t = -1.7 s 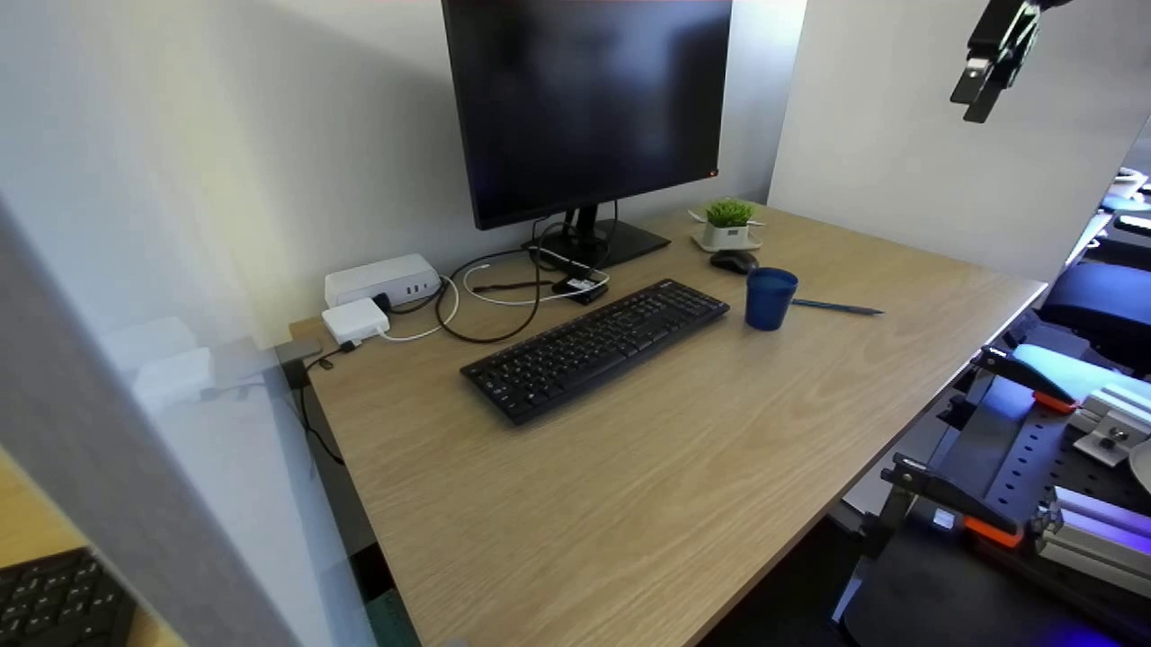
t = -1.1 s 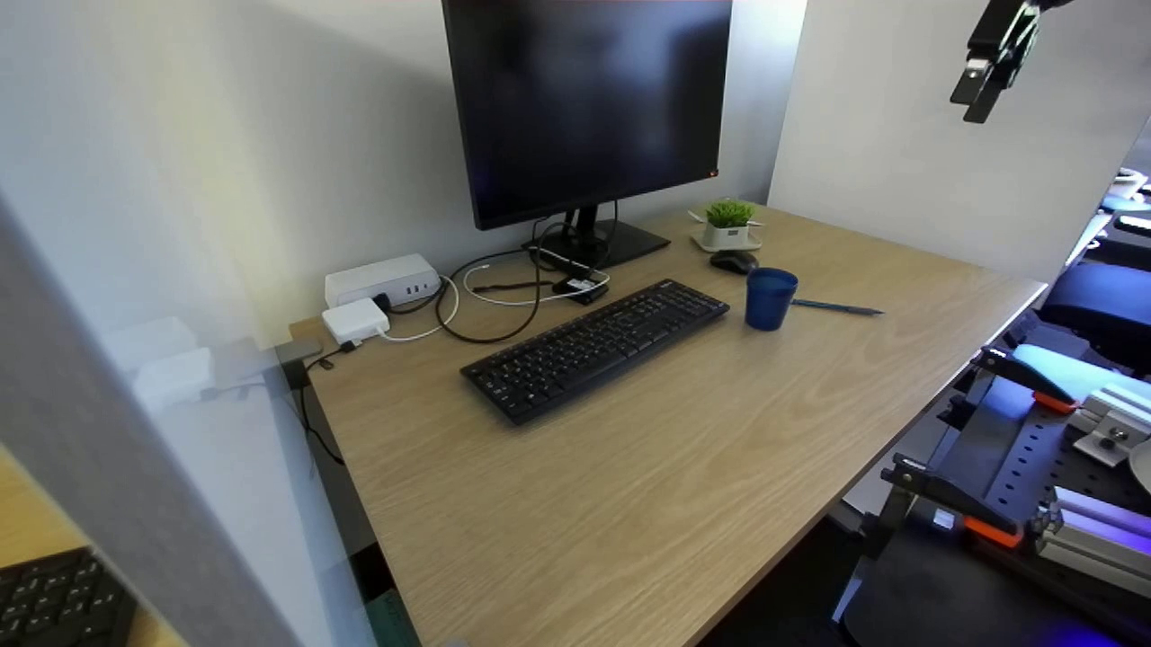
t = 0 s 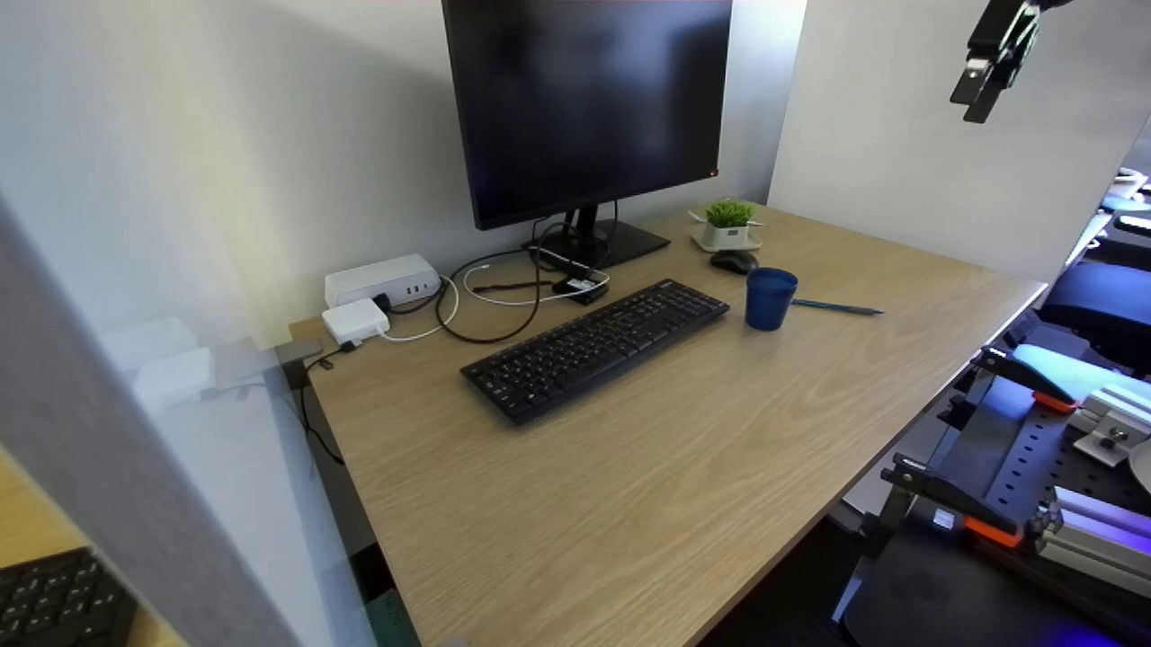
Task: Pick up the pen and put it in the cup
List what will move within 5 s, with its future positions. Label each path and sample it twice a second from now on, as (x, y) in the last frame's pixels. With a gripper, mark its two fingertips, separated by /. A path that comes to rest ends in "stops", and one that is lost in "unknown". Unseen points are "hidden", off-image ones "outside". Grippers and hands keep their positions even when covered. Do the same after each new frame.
gripper: (970, 120)/(960, 104) (970, 120)/(960, 104) (970, 120)/(960, 104) (970, 120)/(960, 104) (970, 119)/(960, 104) (952, 121)/(940, 112) (943, 146)/(937, 149) (936, 168)/(936, 176) (909, 213)/(912, 227) (879, 240)/(883, 256) (865, 251)/(869, 266)

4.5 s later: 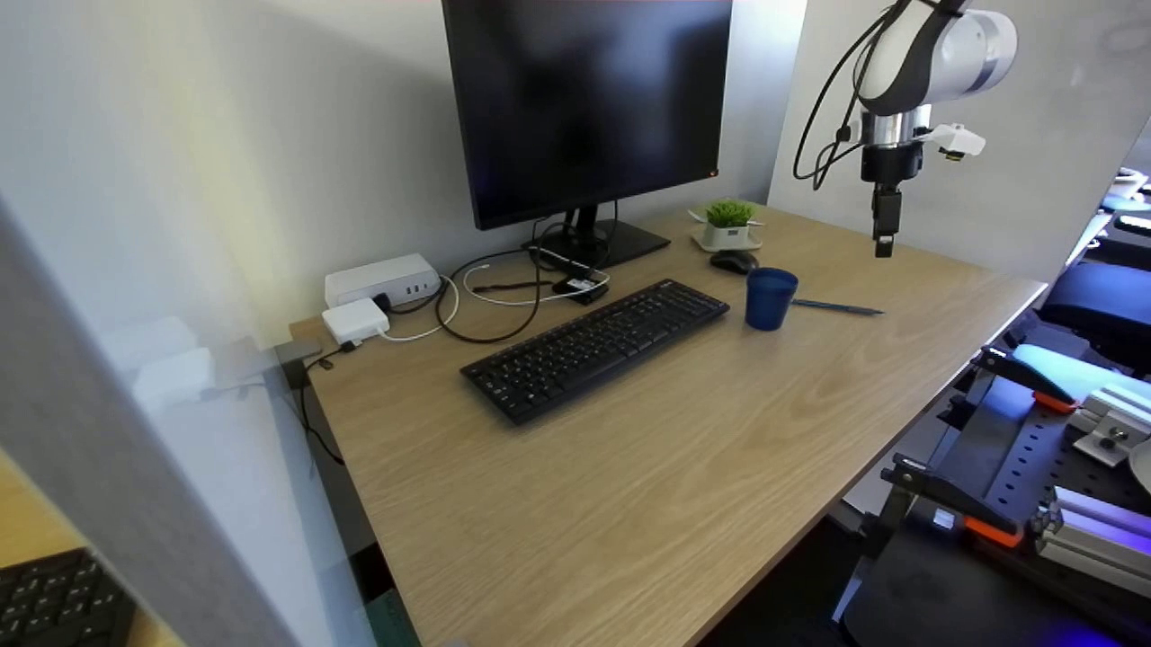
blue pen: (836, 306) (836, 306) (836, 306) (836, 306) (836, 306) (836, 306) (834, 304) (827, 286) (814, 251) (803, 219) (808, 213)
gripper: (880, 239)/(885, 255) (865, 250)/(870, 264) (853, 278)/(859, 292) (856, 294)/(864, 307) (858, 303)/(866, 315) (856, 305)/(859, 311) (855, 307)/(856, 310) (838, 287)/(839, 289) (821, 250)/(821, 252) (818, 218)/(818, 222) (807, 197)/(808, 202)

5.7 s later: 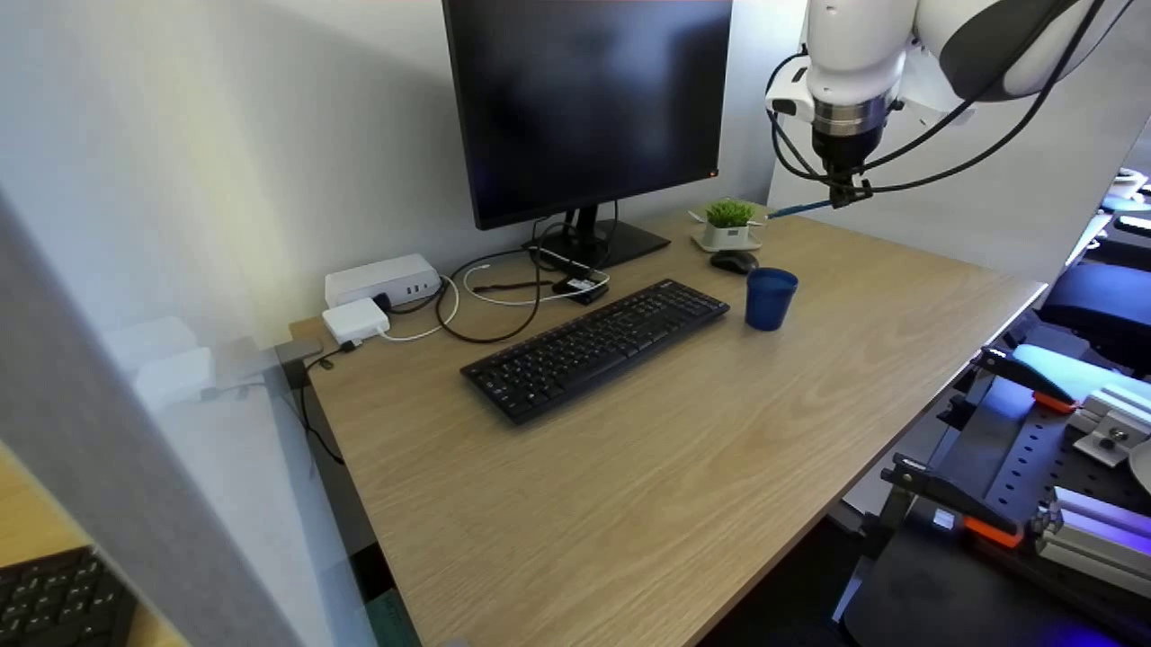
blue pen: (817, 205) (841, 224) (844, 237) (830, 230) (823, 231) (819, 236) (815, 241) (811, 255) (807, 269) (800, 277) (793, 282)
gripper: (835, 198)/(837, 203) (861, 210)/(865, 215) (864, 226)/(869, 230) (839, 216)/(844, 221) (832, 218)/(837, 222) (829, 228)/(834, 232) (826, 227)/(831, 230) (820, 239)/(826, 243) (816, 256)/(822, 259) (805, 256)/(823, 266) (783, 232)/(825, 257)

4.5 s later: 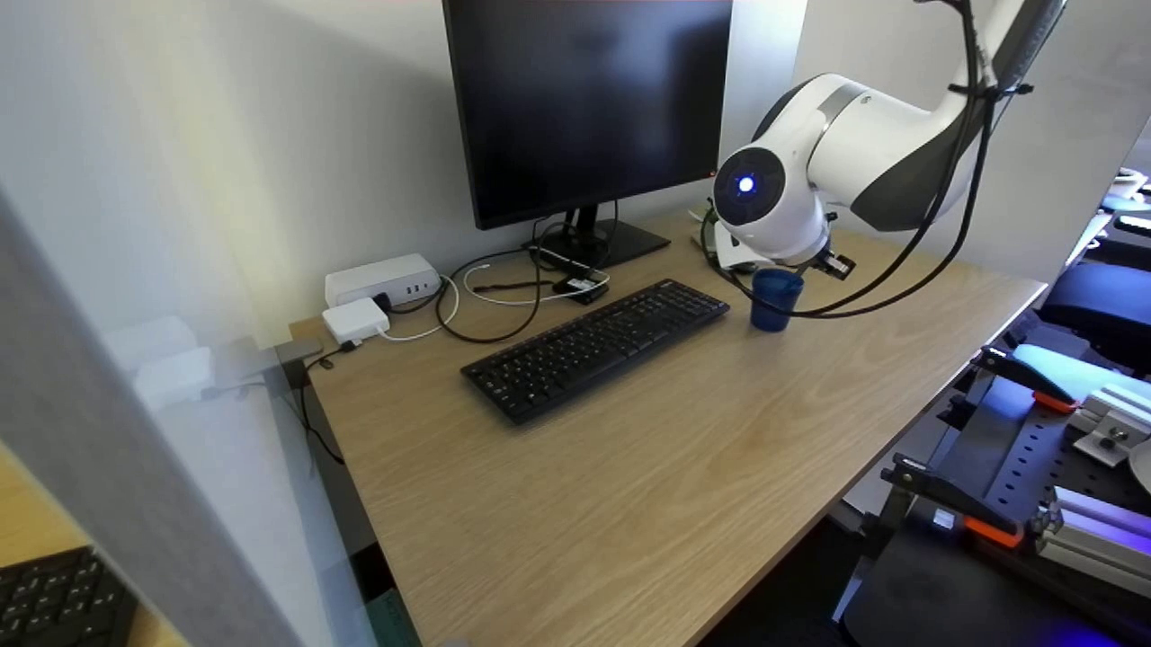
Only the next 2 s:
gripper: (806, 257)/(822, 266) (785, 234)/(826, 258) (767, 189)/(804, 224) (788, 138)/(802, 173) (840, 108)/(831, 134)

